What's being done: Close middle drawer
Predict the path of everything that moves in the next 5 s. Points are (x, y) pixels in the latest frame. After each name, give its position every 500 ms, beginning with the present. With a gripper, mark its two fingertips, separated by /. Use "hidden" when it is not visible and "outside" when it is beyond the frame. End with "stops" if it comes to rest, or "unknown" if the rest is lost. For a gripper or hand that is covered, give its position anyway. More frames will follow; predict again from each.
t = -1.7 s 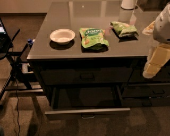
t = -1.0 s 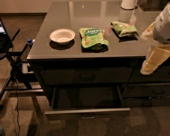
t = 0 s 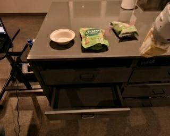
robot gripper: (140, 51)/(141, 54) (142, 59)/(143, 63) (143, 72)/(144, 76) (144, 88)/(145, 91) (141, 100)/(142, 103) (137, 110)/(138, 113) (133, 120)/(134, 123) (132, 122)/(133, 126) (128, 128)/(129, 131) (122, 128)/(123, 130) (116, 127)/(117, 130)

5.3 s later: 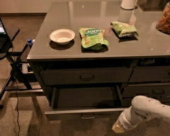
dark gray drawer with metal handle: (87, 103) (87, 103) (87, 102) (87, 102) (87, 102) (87, 101) (87, 101) (86, 98) (86, 94) stops
robot gripper: (113, 127)/(114, 130) (108, 122)/(109, 124) (105, 118)/(106, 120) (103, 116)/(104, 118) (101, 114)/(102, 116) (101, 113)/(102, 115) (101, 113)/(101, 115) (104, 108)/(99, 122) (105, 105)/(98, 124) (103, 108)/(99, 121) (101, 114)/(101, 116)

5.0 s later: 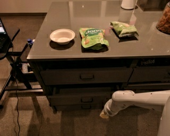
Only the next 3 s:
robot gripper: (101, 114)/(101, 116) (100, 112)/(100, 114) (101, 109)/(101, 111) (102, 105)/(103, 107) (104, 102)/(104, 104) stops

